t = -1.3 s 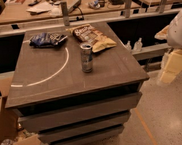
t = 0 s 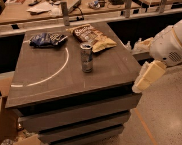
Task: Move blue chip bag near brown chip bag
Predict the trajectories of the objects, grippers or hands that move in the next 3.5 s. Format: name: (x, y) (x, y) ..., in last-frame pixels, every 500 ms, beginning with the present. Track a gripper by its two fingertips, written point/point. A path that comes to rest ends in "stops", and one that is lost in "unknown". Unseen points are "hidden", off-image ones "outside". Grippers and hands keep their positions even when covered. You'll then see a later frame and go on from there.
robot gripper with yellow padded fingers: (137, 45)/(135, 90) (119, 49)/(122, 93) (110, 52)/(115, 94) (108, 53)/(113, 96) (96, 56)/(101, 98) (77, 58)/(82, 99) (62, 57)/(66, 98) (51, 55)/(50, 94)

